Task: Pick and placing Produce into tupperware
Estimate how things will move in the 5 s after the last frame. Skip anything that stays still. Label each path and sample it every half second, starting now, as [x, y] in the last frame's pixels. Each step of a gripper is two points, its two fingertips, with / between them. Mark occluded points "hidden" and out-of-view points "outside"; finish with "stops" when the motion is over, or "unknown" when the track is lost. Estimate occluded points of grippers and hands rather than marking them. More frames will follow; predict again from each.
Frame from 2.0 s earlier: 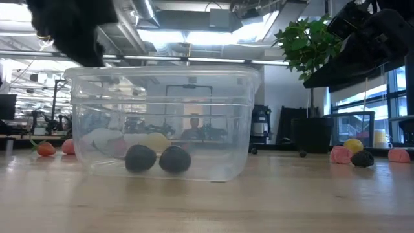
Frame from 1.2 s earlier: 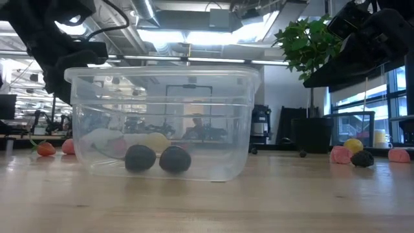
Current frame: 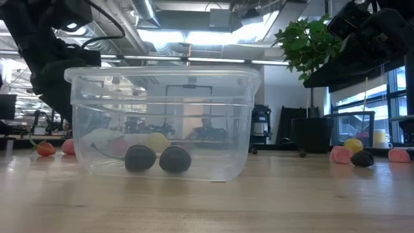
pink round fruit: [70, 146] [70, 146] [70, 146] [69, 146] [68, 146] hidden [141, 39] [147, 66] [147, 81] [153, 114] [155, 140]
robot's left gripper: [76, 123]/[83, 123] [73, 135]/[79, 138] [76, 150]/[81, 155] [72, 153]/[76, 157] [67, 155]/[70, 158] [90, 131]/[91, 132] [147, 55]/[144, 48] [161, 73]/[153, 66] [153, 99]/[144, 94] [164, 129]/[156, 128] [166, 131]/[155, 129]

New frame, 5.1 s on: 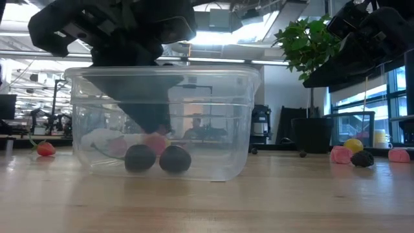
clear plastic container: [162, 122] [157, 122] [151, 122] stops
pink round fruit: [155, 145] [150, 148] [146, 151] stops
small red pepper with stem: [46, 149] [46, 149] [46, 149] [46, 149] [46, 149] [46, 149] [46, 149] [46, 149] [42, 149] hidden [130, 58]
dark round plum: [140, 159] [133, 158] [126, 158] [122, 158] stops
dark round plum: [175, 160] [172, 160] [168, 159] stops
robot's left gripper: [165, 131]/[153, 130] [168, 96]/[145, 88] [106, 68]/[85, 59] [59, 127]/[36, 131] [64, 132]/[47, 136] [60, 140]/[41, 146] [54, 151]/[34, 160] [45, 156]/[32, 161] [42, 157]/[34, 160] [80, 121]/[72, 120] [137, 56]/[129, 50]

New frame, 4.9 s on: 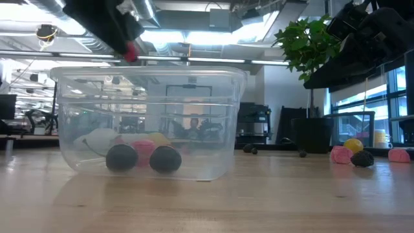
small red pepper with stem: [128, 52] [138, 84] [136, 108] [147, 145] [149, 153] stops
robot's left gripper: [132, 59]/[125, 54] [148, 88]/[137, 84] [142, 120]/[130, 119] [134, 97]/[117, 93] [130, 47]/[124, 46] [108, 110]/[99, 115] [127, 117]/[118, 121] [130, 122]/[118, 125] [127, 148]/[113, 154] [121, 152]/[110, 157] [118, 154]/[111, 157]

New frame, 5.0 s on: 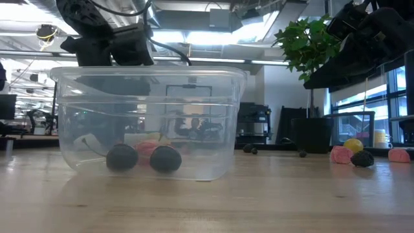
large red strawberry: [115, 146] [114, 117] [136, 58] [141, 63] [122, 97] [103, 130] [92, 150] stops
robot's left gripper: [118, 154]/[111, 157] [113, 130]/[107, 131] [152, 52]/[144, 45] [160, 85]/[147, 78] [158, 107]/[143, 102] [161, 90]/[144, 83] [161, 33]/[154, 27] [157, 83]/[155, 83] [152, 101]/[157, 102] [159, 113]/[161, 113] [160, 134]/[159, 140]

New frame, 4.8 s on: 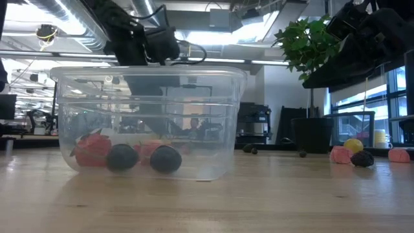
pink round fruit: [151, 153] [151, 153] [151, 153] [151, 153] [151, 153] [151, 153] [151, 153] [151, 153] [165, 150] [208, 153] [211, 153]
large red strawberry: [92, 150] [92, 150] [92, 150] [92, 150] [92, 150] [92, 150] [92, 150] [92, 150] [93, 150] [101, 151] [100, 152]
yellow lemon: [155, 143] [155, 143] [154, 143] [153, 143] [149, 139] [135, 122] [139, 8] [148, 76] [138, 134] [146, 142] [143, 144]
dark round plum: [166, 159] [166, 159] [166, 159] [166, 159] [166, 159] [166, 159] [166, 159] [166, 159] [162, 159] [186, 159] [193, 159]
robot's left gripper: [163, 129]/[162, 136] [152, 144]/[150, 150] [155, 144]/[153, 150] [155, 145]/[153, 149] [155, 145]/[153, 149] [145, 124]/[141, 127] [151, 24]/[128, 4] [154, 90]/[133, 84] [153, 104]/[127, 98] [161, 38]/[139, 21] [175, 35]/[170, 34]
robot's right gripper: [309, 79]/[303, 86] [309, 94]/[303, 99] [309, 95]/[303, 100] [309, 95]/[303, 100] [309, 95]/[303, 100] [309, 94]/[303, 100] [306, 89]/[301, 96] stops

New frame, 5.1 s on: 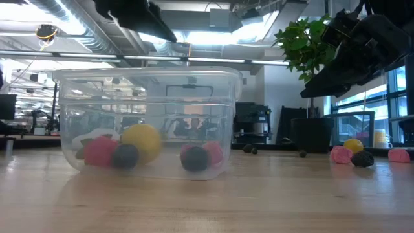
small red pepper with stem: [184, 148] [184, 148] [184, 148] [184, 148] [184, 148] [184, 148] [184, 148] [182, 144] [177, 109] [171, 56] [167, 118]
dark round plum: [195, 159] [190, 160] [187, 160] [190, 160] [193, 159] [193, 159] [193, 159] [191, 159] [187, 160] stops
robot's left gripper: [176, 41]/[171, 40] [180, 82]/[178, 80] [176, 93]/[178, 92] [174, 97]/[177, 96] [195, 119]/[191, 122] [192, 145]/[187, 150] [191, 149]/[187, 152] [190, 150]/[188, 152] [187, 112]/[186, 113] [177, 54]/[170, 50] [173, 110]/[160, 108]
robot's right gripper: [305, 88]/[300, 96] [306, 89]/[301, 96] [306, 90]/[300, 96] [306, 90]/[300, 96] [306, 89]/[300, 96] [306, 90]/[300, 96] [306, 90]/[300, 96] [305, 88]/[301, 97] [304, 86]/[300, 95] [303, 82]/[299, 93] [299, 74]/[297, 87]

